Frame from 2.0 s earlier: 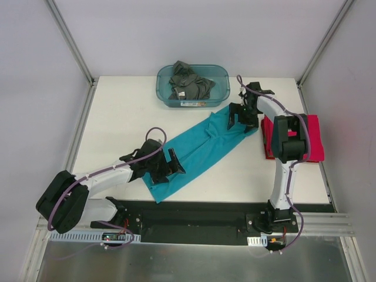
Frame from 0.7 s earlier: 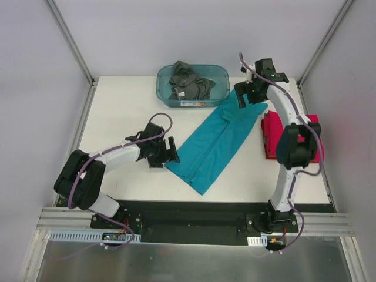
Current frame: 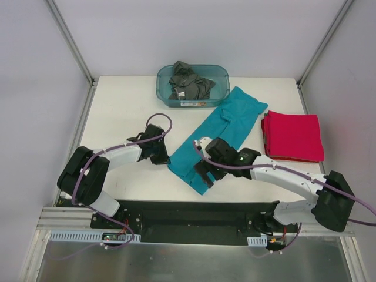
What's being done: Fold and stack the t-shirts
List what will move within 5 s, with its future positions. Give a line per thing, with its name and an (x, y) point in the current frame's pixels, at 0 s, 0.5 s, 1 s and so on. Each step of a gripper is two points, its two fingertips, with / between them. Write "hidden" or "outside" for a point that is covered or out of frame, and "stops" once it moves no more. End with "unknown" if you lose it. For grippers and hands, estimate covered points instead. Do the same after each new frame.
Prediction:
teal t-shirt: (217, 140) (217, 140) (217, 140) (211, 149) (202, 161) (204, 159) (207, 157) (209, 154) stops
robot's left gripper: (169, 162)/(170, 162) (169, 163)/(169, 162) (169, 163)/(169, 163) (164, 167)/(165, 167) (145, 169)/(146, 169) (149, 163)/(149, 162) (169, 146)/(169, 146) (181, 135)/(181, 135) (188, 134)/(189, 134) (181, 134)/(199, 133) (156, 142)/(175, 139)
robot's right gripper: (204, 181)/(218, 167) (193, 197)/(202, 184) (197, 196)/(201, 190) (198, 194)/(198, 194) (172, 213)/(172, 213) (174, 205)/(174, 205) (201, 182)/(201, 182) (216, 168)/(216, 168) (222, 168)/(222, 168) (222, 167)/(230, 164) (202, 173)/(216, 162)

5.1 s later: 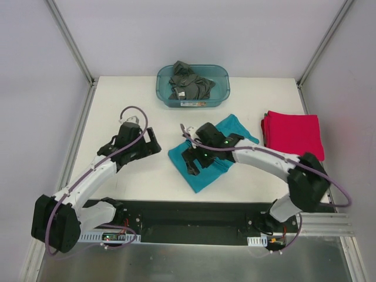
teal t-shirt: (211, 153) (215, 150) (223, 146) (223, 146) (223, 146) (224, 145) (225, 145) (226, 145) (205, 160) (184, 175) (194, 170)
robot's left gripper: (142, 153)/(161, 147) (135, 164)/(153, 156) (140, 165)/(158, 157) (145, 163)/(162, 156) (146, 164)/(163, 156) (141, 162)/(159, 154) (133, 169)/(151, 160) (132, 170)/(150, 161) (130, 170)/(148, 160) (123, 164)/(140, 153) (124, 167)/(141, 156)
robot's right gripper: (189, 172)/(202, 161) (192, 149)/(207, 141) (207, 137)/(223, 129) (224, 140)/(242, 134) (230, 142)/(248, 137) (194, 153)/(210, 140) (185, 162)/(193, 154) (192, 159)/(193, 158) (180, 173)/(180, 173) (155, 184)/(155, 184) (176, 167)/(176, 167)

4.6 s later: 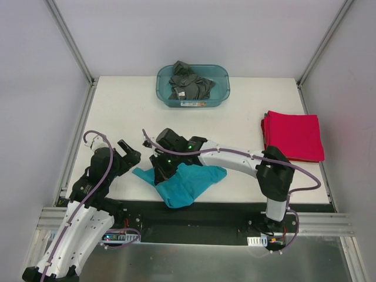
teal t-shirt: (183, 176) (196, 169) (209, 162) (215, 166) (203, 166) (199, 167) (197, 169) (196, 169) (191, 165) (182, 161) (172, 172)
robot's left gripper: (123, 164)/(139, 153) (124, 168)/(141, 156) (126, 167)/(143, 155) (129, 165)/(146, 154) (123, 167)/(140, 155) (131, 169)/(147, 157) (142, 166)/(156, 156) (151, 161)/(156, 158) (154, 161)/(154, 160) (138, 170)/(138, 170) (126, 167)/(126, 167)
robot's right gripper: (156, 183)/(156, 183) (179, 165)/(179, 165) (203, 151)/(203, 151) (199, 153)/(199, 153) (164, 168)/(164, 168) (160, 174)/(161, 174) (160, 186)/(169, 178) (154, 204)/(160, 195) (163, 199)/(166, 195) (169, 199)/(169, 199) (155, 205)/(155, 205)

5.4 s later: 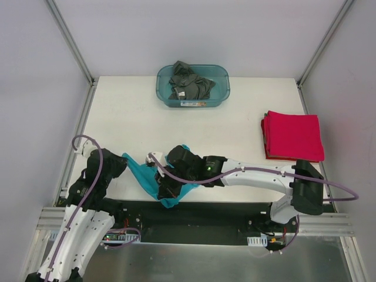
teal t-shirt: (166, 176) (175, 172) (187, 162) (200, 155) (195, 164) (184, 178) (182, 179) (187, 177) (191, 174) (194, 176) (195, 175)
robot's left gripper: (125, 158)/(126, 158) (146, 147)/(147, 146) (173, 131)/(174, 131) (199, 126)/(199, 126) (197, 137)/(197, 137) (167, 159)/(168, 159) (168, 149)/(168, 149) (171, 145)/(172, 145) (191, 142)/(191, 142) (191, 144)/(210, 144) (177, 153)/(196, 152)
robot's right gripper: (158, 198)/(158, 198) (184, 180)/(184, 180) (206, 168)/(206, 168) (220, 165)/(220, 165) (214, 171)/(214, 171) (200, 183)/(200, 183) (195, 181)/(195, 181) (194, 179)/(194, 179) (216, 178)/(216, 178) (220, 180)/(237, 178) (197, 177)/(212, 173)

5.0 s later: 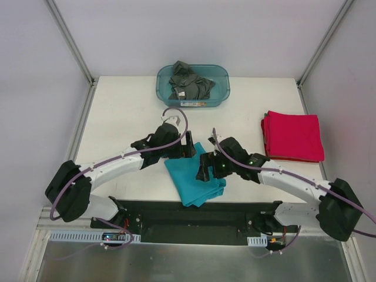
teal t-shirt: (195, 175) (201, 171) (201, 169) (200, 169) (196, 168) (193, 164) (197, 160) stops
robot's left gripper: (178, 152)/(196, 152) (177, 169)/(194, 166) (177, 183)/(193, 180) (159, 155)/(178, 150) (165, 154)/(180, 150) (166, 156)/(180, 153) (169, 166)/(179, 164) (177, 174)/(185, 171) (175, 173)/(183, 170) (173, 172)/(181, 170) (172, 173)/(180, 170)
robot's right gripper: (197, 177)/(212, 173) (201, 169)/(217, 168) (207, 149)/(225, 145) (210, 174)/(228, 172) (215, 176)/(216, 176) (212, 176)/(212, 176) (215, 164)/(216, 164) (219, 163)/(230, 162) (220, 166)/(223, 165) (218, 165)/(218, 165) (220, 169)/(221, 169)

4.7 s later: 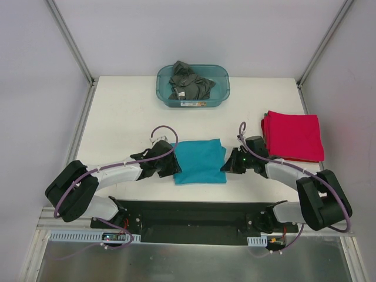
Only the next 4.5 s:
teal t-shirt: (199, 162) (199, 162) (198, 162) (198, 162) (206, 159) (226, 150) (255, 129) (269, 117) (279, 119) (286, 126)
robot's left gripper: (173, 172)/(181, 170) (168, 174)/(180, 171) (153, 165)/(172, 160) (135, 169)/(154, 162) (134, 171)/(153, 164) (131, 171)/(151, 163) (129, 170)/(148, 162) stops
robot's right gripper: (221, 169)/(221, 169) (219, 167)/(227, 169) (214, 157)/(231, 157) (207, 164)/(222, 161) (212, 162)/(213, 162) (241, 146)/(241, 146) (267, 124)/(268, 124) (279, 114)/(280, 114) (289, 119)/(289, 119) (301, 124)/(301, 124)

